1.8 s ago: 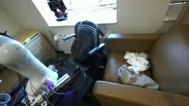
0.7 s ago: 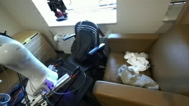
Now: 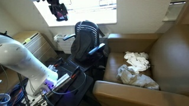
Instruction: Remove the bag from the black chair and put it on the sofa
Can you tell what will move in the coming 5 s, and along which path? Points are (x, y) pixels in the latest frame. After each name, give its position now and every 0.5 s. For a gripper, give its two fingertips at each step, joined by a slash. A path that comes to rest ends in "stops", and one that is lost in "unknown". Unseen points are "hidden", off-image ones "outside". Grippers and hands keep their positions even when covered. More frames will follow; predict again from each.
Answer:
gripper: (67, 20)/(60, 20) (75, 18)/(66, 20) (75, 15)/(67, 17) (70, 20)/(62, 22) (71, 21)/(63, 23) (76, 29)/(68, 31) (81, 33)/(74, 36) (87, 35)/(81, 39) (103, 32)/(99, 36) (98, 31)/(96, 35) (97, 30)/(95, 34)

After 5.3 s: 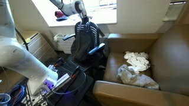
black backpack: (83, 44) (83, 44) (83, 44) (83, 44) (83, 44) (83, 44) (85, 39) (86, 32) (86, 25) (92, 24) (103, 28)
gripper: (90, 30)/(89, 33) (85, 29)/(83, 31) (89, 29)/(86, 33) (89, 30)/(86, 33) (90, 32)/(89, 33) (89, 32)/(89, 32) (84, 21)/(84, 21) (78, 6)/(78, 6) outside outside outside

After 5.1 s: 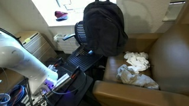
black backpack: (105, 28) (110, 33) (118, 43) (122, 47) (119, 43) (118, 40) (114, 33) (100, 18) (92, 12) (93, 11) (96, 13)
gripper: outside outside (125, 17)/(124, 17) (131, 22)/(130, 22) (125, 15)/(125, 15) (124, 9)/(123, 9) (109, 0)/(109, 0) outside outside outside outside

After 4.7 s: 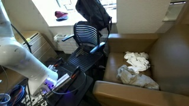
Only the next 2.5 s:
black backpack: (94, 12) (97, 14) (117, 19) (122, 25) (121, 32) (119, 39)
gripper: outside outside outside outside (121, 4)/outside (139, 29)/(146, 18)

